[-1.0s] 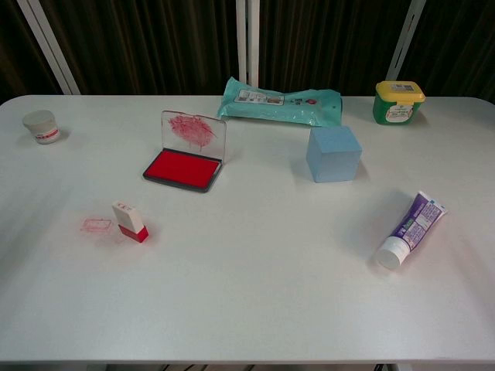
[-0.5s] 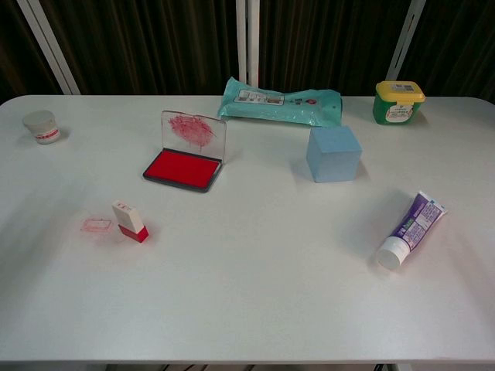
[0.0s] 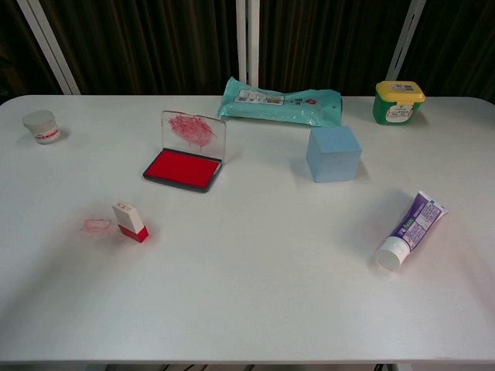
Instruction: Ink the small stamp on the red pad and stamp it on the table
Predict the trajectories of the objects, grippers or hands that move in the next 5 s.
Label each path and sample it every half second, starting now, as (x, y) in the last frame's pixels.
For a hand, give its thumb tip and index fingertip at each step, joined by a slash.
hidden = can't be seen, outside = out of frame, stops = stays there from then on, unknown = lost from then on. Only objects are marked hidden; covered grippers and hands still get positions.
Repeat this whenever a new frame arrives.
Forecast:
small white and red stamp: (131, 222) (131, 222) (131, 222) (131, 222) (130, 222) (129, 222) (138, 200) (172, 153) (185, 148) (185, 154) (161, 145)
five-fingered robot hand: outside (51, 212)/(98, 158) (86, 232)/(124, 189) (109, 238)/(136, 208) (119, 234)/(140, 214) (125, 228)/(135, 215) (137, 205)/(144, 192) (173, 155)/(177, 143) (187, 150)/(190, 140) (188, 157)/(191, 147) (163, 148)/(166, 136)

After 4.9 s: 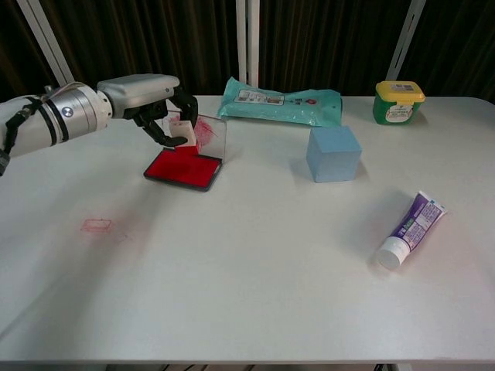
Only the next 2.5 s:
small white and red stamp: (184, 138) (70, 174) (79, 208) (88, 211) (90, 215) (89, 216)
five-fingered robot hand: (186, 140)/(189, 129) (70, 179)/(75, 166) (78, 212)/(84, 200) (85, 213)/(97, 205) (83, 215)/(97, 206) (49, 208)/(72, 188)

